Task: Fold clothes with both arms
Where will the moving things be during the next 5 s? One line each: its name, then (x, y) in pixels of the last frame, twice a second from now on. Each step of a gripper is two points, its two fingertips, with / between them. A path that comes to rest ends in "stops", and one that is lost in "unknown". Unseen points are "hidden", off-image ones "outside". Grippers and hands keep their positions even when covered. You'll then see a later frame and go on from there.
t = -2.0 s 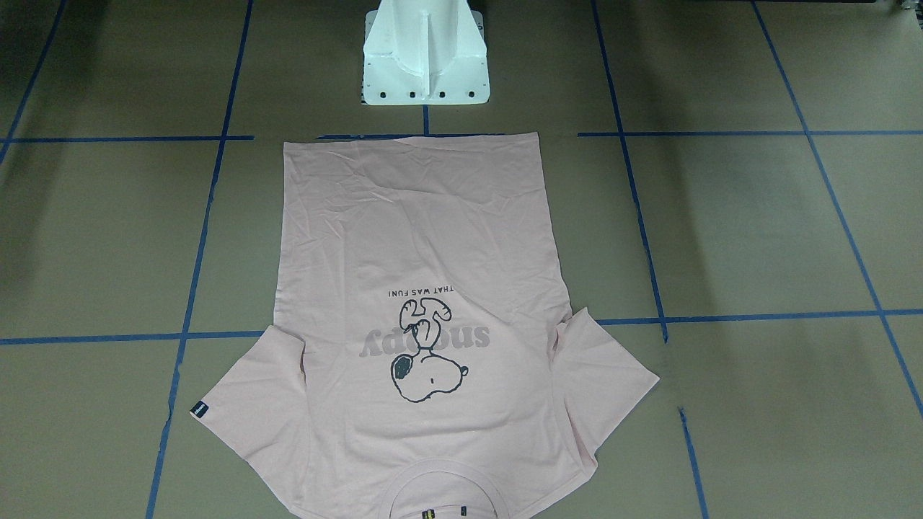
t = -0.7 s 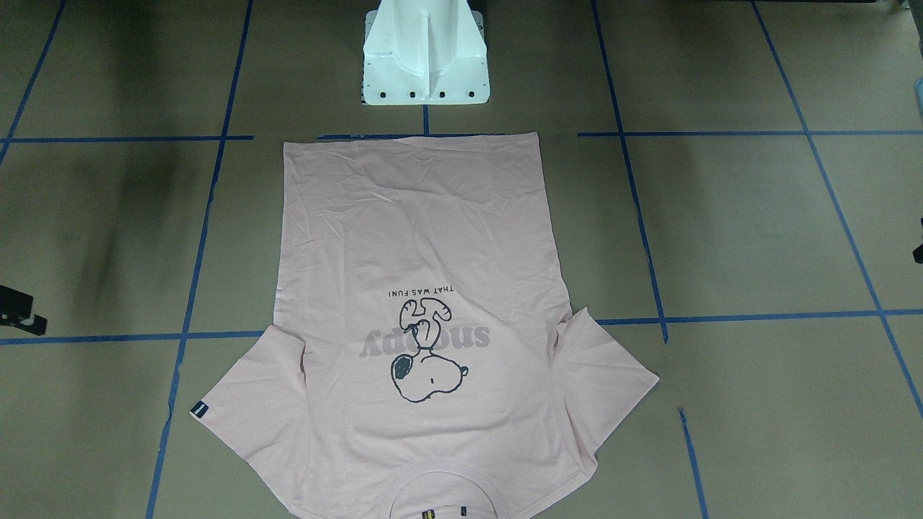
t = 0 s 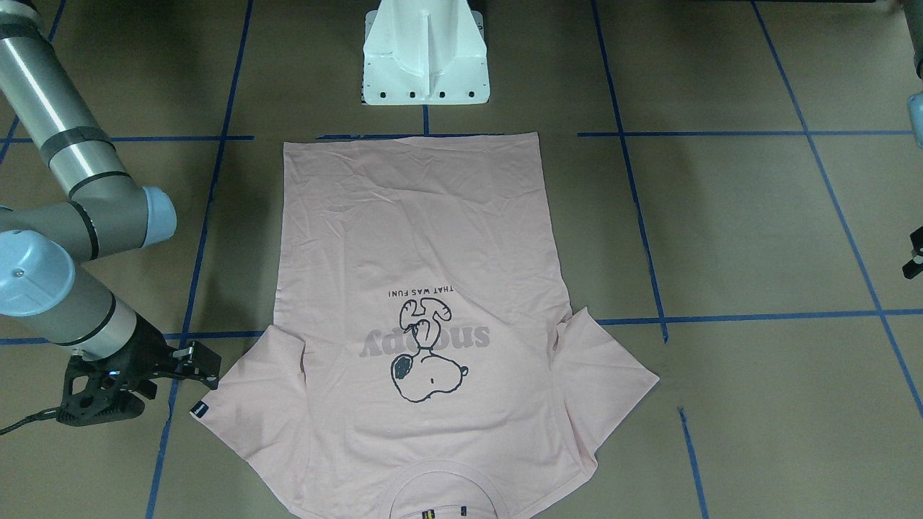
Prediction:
robot's left gripper: outside/(909, 277) outside/(909, 278) outside/(909, 278) outside/(909, 278) outside/(910, 279) outside/(910, 279) outside/(893, 297) (758, 348)/(703, 348) (667, 363)/(619, 369) (660, 373)/(616, 378) (654, 376)/(618, 381)
robot's right gripper: (215, 388)/(157, 398) (228, 404)/(172, 412) (222, 410)/(179, 416) (211, 416)/(209, 416) (271, 402)/(269, 403) (368, 401)/(366, 401) (390, 401)/(354, 410) (365, 345)/(305, 350) (314, 323)/(253, 322) stops

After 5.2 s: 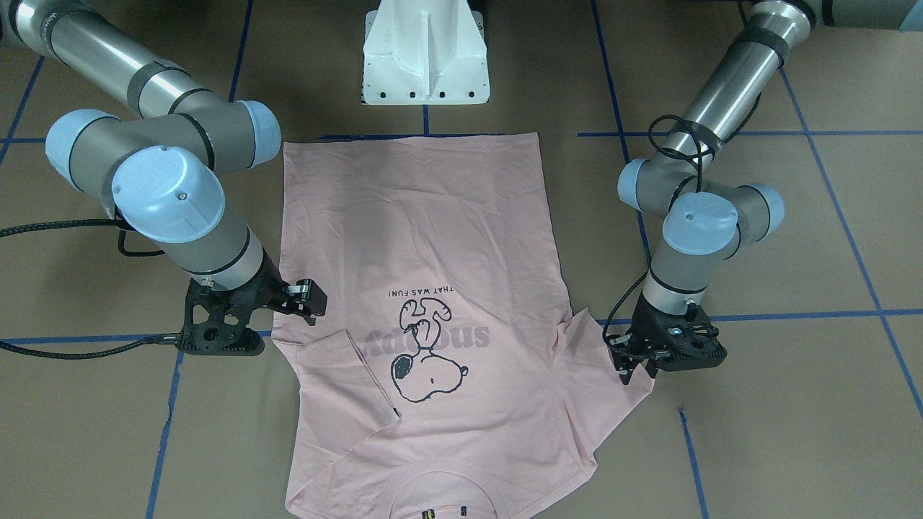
robot's left gripper: (649, 379)/(620, 382) (617, 387)/(616, 387) (533, 394)/(533, 394) (494, 387)/(478, 391) (526, 308)/(476, 311) (578, 206)/(531, 198) (587, 182)/(540, 172) (584, 178)/(538, 167) stops
robot's right gripper: (314, 321)/(253, 321) (315, 319)/(255, 319) (309, 319)/(250, 319) (303, 322)/(245, 323) (297, 276)/(242, 277) (294, 191)/(246, 190) (301, 165)/(256, 164) (313, 154)/(269, 153) (317, 151)/(273, 149) (313, 153)/(270, 150) (304, 156)/(281, 154)

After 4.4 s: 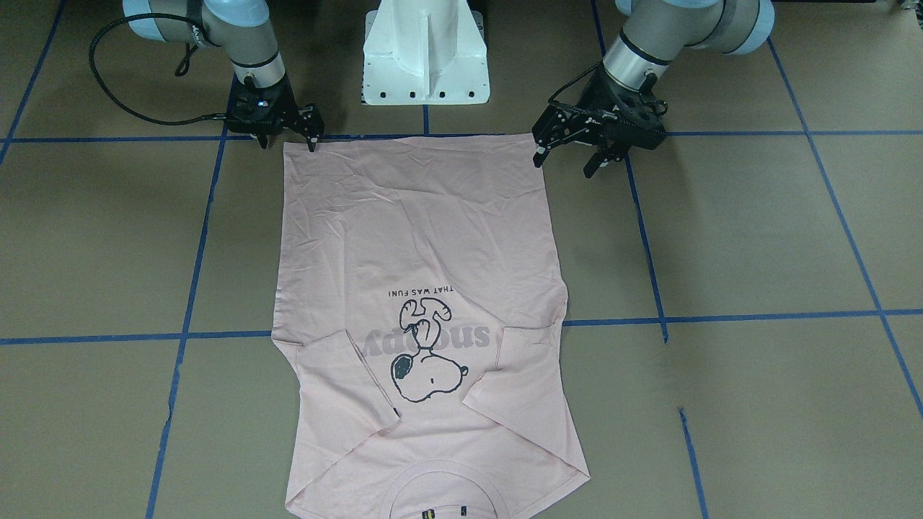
pink Snoopy T-shirt: (425, 336) (425, 336) (424, 336) (425, 335) (425, 334) (425, 334) (425, 334) (425, 334) (425, 328) (421, 266) (419, 229)
robot's left gripper: (583, 177)/(536, 166) (582, 174)/(535, 163) (579, 172)/(533, 160) (562, 158)/(519, 154) (540, 129)/(501, 136) (543, 129)/(506, 139) (544, 133)/(508, 144) (531, 140)/(517, 144) (525, 133)/(524, 133) (516, 82)/(515, 82) (517, 18)/(516, 18)
robot's right gripper: (313, 152)/(270, 150) (308, 155)/(277, 153) (294, 156)/(292, 156) (302, 144)/(301, 144) (308, 135)/(307, 135) (308, 135)/(307, 135) (308, 135)/(307, 135) (307, 136)/(306, 136) (307, 134)/(306, 134) (297, 96)/(296, 96) (292, 39)/(291, 39)

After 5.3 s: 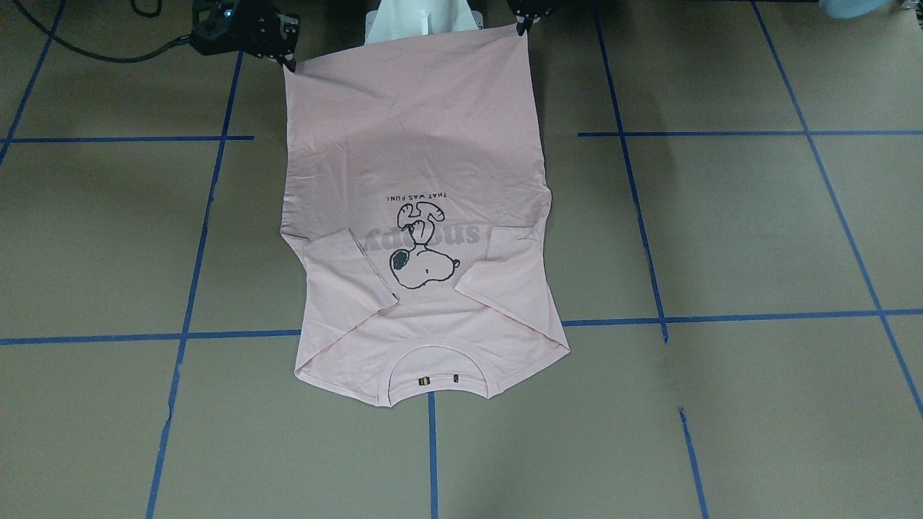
pink Snoopy T-shirt: (421, 225) (424, 253) (427, 280) (430, 295) (433, 300) stops
robot's left gripper: (523, 39)/(522, 39) (553, 137)/(552, 137) (578, 241)/(577, 241) (603, 315)/(602, 316) (606, 328)/(605, 328) (591, 333)/(589, 333) (600, 332)/(578, 335) (601, 308)/(549, 313) (595, 290)/(544, 293) (592, 285)/(540, 287) (592, 284)/(539, 286)
robot's right gripper: (295, 75)/(294, 75) (299, 191)/(298, 191) (301, 291)/(300, 291) (298, 366)/(297, 366) (292, 376)/(291, 376) (299, 374)/(297, 374) (308, 367)/(287, 370) (306, 301)/(253, 305) (321, 243)/(271, 243) (324, 232)/(276, 231) (318, 231)/(284, 230)

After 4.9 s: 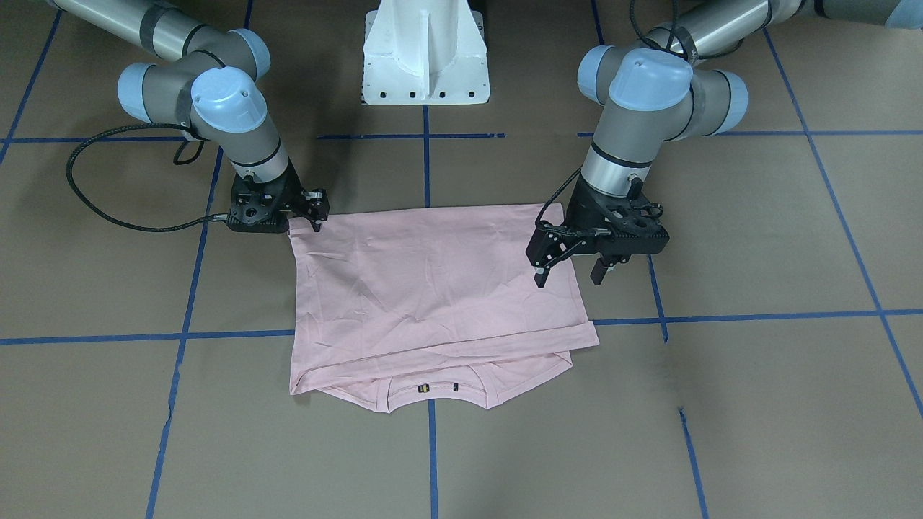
pink Snoopy T-shirt: (434, 301) (434, 301) (412, 284) (369, 236) (343, 207) (343, 208) (343, 208) (343, 208) (351, 213) (373, 226) (395, 240)
robot's left gripper: (592, 284)/(539, 286) (592, 284)/(540, 286) (590, 283)/(538, 284) (586, 279)/(533, 280) (576, 267)/(524, 267) (538, 205)/(493, 216) (510, 165)/(472, 182) (508, 167)/(473, 184) (499, 178)/(484, 185) (494, 187)/(494, 187) (534, 239)/(533, 239)
robot's right gripper: (321, 230)/(280, 229) (304, 231)/(301, 231) (284, 207)/(283, 207) (268, 126)/(267, 126) (293, 78)/(277, 78) (310, 103)/(266, 102) (318, 122)/(271, 123) stops

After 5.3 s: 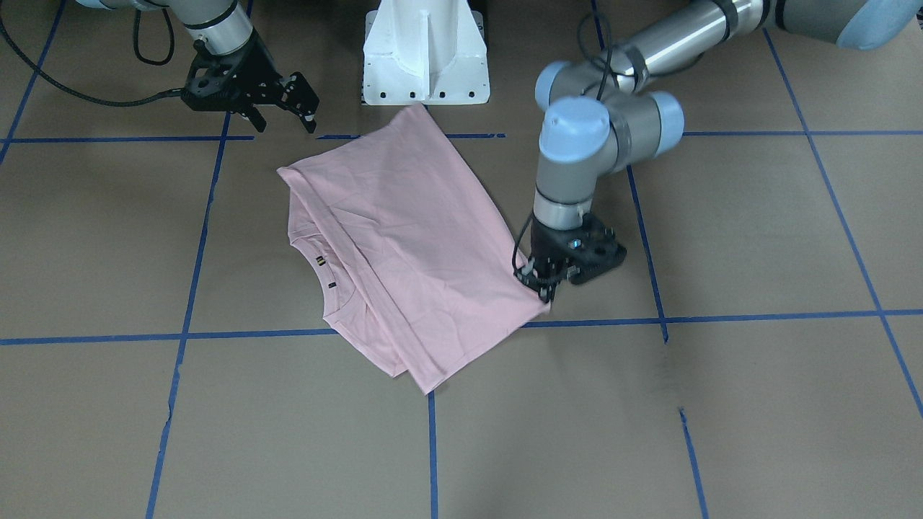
pink Snoopy T-shirt: (408, 248) (420, 275) (427, 288) stops
robot's left gripper: (544, 301)/(544, 301) (527, 380)/(527, 381) (526, 397)/(512, 401) (552, 313)/(507, 328) (537, 192)/(501, 212) (516, 151)/(485, 173) (516, 151)/(486, 174) (514, 152)/(486, 173) (505, 157)/(490, 168) (499, 159)/(495, 162) (494, 157)/(493, 158)
robot's right gripper: (314, 132)/(268, 132) (319, 139)/(273, 138) (319, 142)/(272, 141) (312, 153)/(266, 151) (311, 155)/(264, 154) (311, 156)/(264, 154) (311, 155)/(265, 153) (312, 154)/(265, 153) (312, 153)/(265, 152) (311, 154)/(264, 153) (326, 159)/(280, 158)

